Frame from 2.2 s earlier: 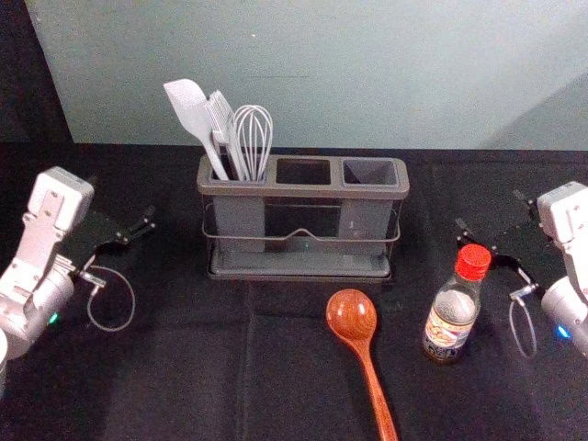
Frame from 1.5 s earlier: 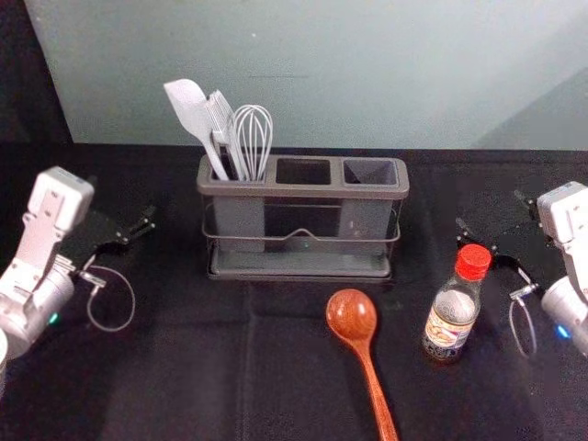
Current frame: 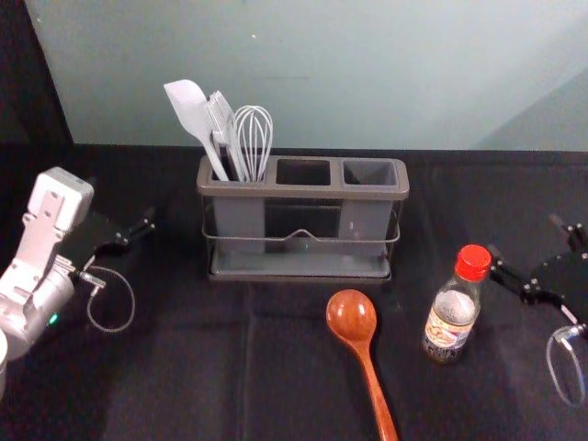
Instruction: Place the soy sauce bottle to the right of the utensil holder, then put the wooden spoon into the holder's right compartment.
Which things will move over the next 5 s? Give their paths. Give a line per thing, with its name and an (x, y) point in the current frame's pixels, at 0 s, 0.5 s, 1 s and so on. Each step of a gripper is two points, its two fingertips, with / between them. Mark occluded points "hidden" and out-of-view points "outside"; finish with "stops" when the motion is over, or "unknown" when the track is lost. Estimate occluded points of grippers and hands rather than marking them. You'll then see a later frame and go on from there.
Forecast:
soy sauce bottle with red cap: (455, 306) (455, 306) (455, 306) (455, 306) (455, 306) (455, 306) (455, 306) (455, 306) (459, 288) (463, 270) (468, 239)
robot's right gripper: (491, 251)/(549, 221) (512, 279)/(573, 245) (483, 295)/(537, 258) (440, 274)/(489, 239) (420, 271)/(468, 235) (429, 274)/(480, 239) (434, 278)/(485, 243) (442, 271)/(477, 248) (450, 267)/(470, 254) (457, 235)/(478, 220) (469, 178)/(492, 163)

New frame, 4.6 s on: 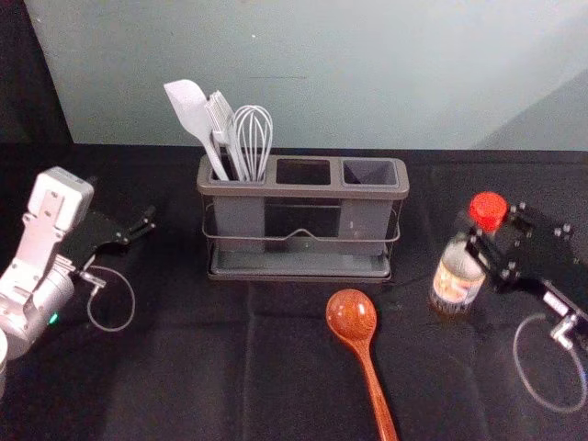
soy sauce bottle with red cap: (466, 255) (468, 234) (469, 220) (469, 203) (465, 188) (462, 174) (457, 165) (442, 181) (433, 197) (434, 205) (432, 211)
robot's right gripper: (461, 219)/(483, 204) (468, 179)/(491, 163) (468, 180)/(491, 164) (469, 160)/(493, 145) (467, 133)/(491, 119) (464, 118)/(487, 105) (453, 119)/(474, 107) (437, 137)/(458, 127) (424, 158)/(443, 147) (430, 165)/(449, 155) (425, 171)/(444, 162)

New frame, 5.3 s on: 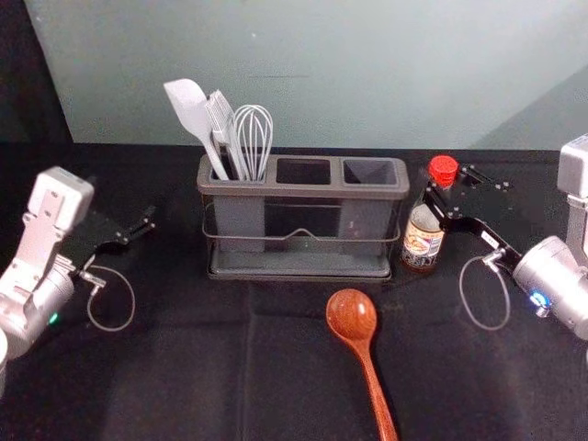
robot's right gripper: (422, 176)/(441, 167) (423, 181)/(442, 172) (422, 177)/(441, 167) (420, 173)/(463, 152) (435, 156)/(493, 125) (408, 224)/(462, 181) (376, 282)/(423, 234) (378, 278)/(426, 230) (366, 308)/(411, 264) (369, 352)/(411, 310) (359, 359)/(399, 318)

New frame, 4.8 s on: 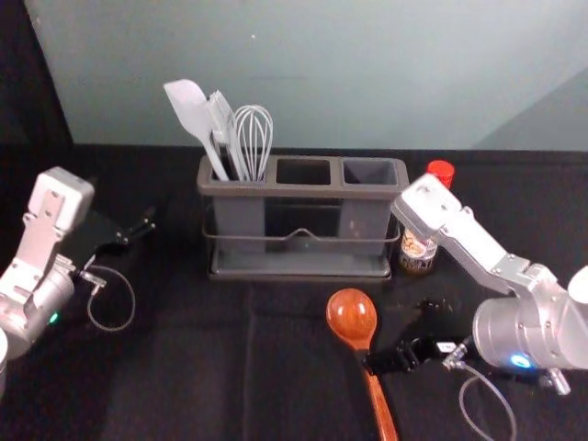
wooden spoon: (362, 352) (362, 352) (362, 352) (362, 352) (362, 352) (362, 352) (362, 352) (361, 353) (373, 345) (395, 327) (415, 279)
robot's right gripper: (363, 360)/(403, 317) (352, 356)/(392, 316) (341, 344)/(380, 306) (334, 338)/(373, 300) (329, 333)/(370, 298) (328, 339)/(369, 304) (329, 341)/(370, 306) (329, 338)/(364, 309) (339, 326)/(374, 295) (362, 313)/(398, 279) (381, 267)/(421, 231)

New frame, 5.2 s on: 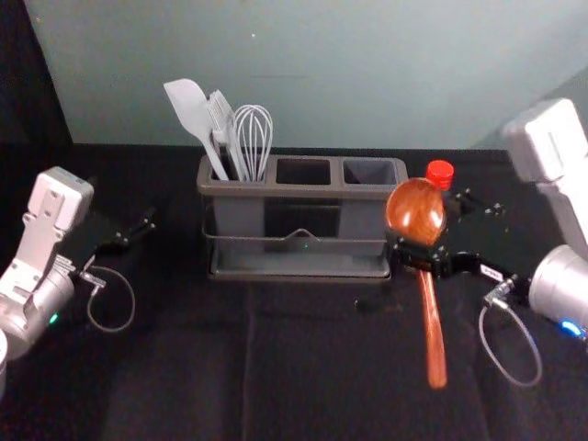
wooden spoon: (424, 260) (429, 249) (429, 250) (456, 126) (436, 54) (404, 51) (384, 52) (376, 77) (372, 114) (368, 149) (364, 163)
robot's right gripper: (390, 237)/(435, 201) (399, 224)/(445, 189) (399, 225)/(445, 190) (425, 106)/(486, 61) (405, 36)/outside (375, 39)/outside (354, 40)/outside (347, 58)/(400, 14) (346, 93)/(395, 50) (343, 134)/(389, 93) (341, 146)/(392, 101)

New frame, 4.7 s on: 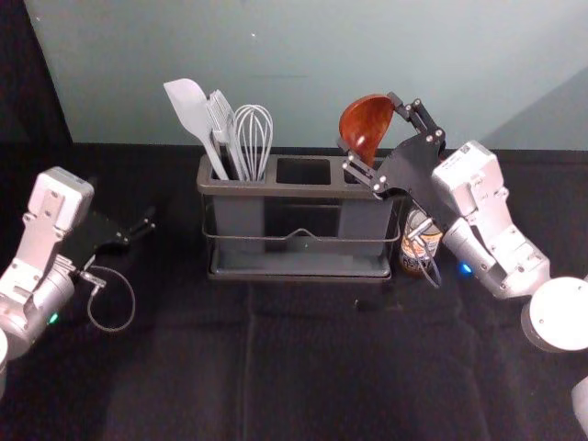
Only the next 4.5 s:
wooden spoon: (367, 162) (362, 164) (357, 167) stops
robot's right gripper: (342, 142)/(387, 102) (343, 137)/(398, 90) (376, 124)/(440, 78) (432, 180)/(501, 137) (507, 231)/(574, 198) (487, 189)/(546, 161) (466, 162)/(525, 138) (463, 186)/(519, 163) stops

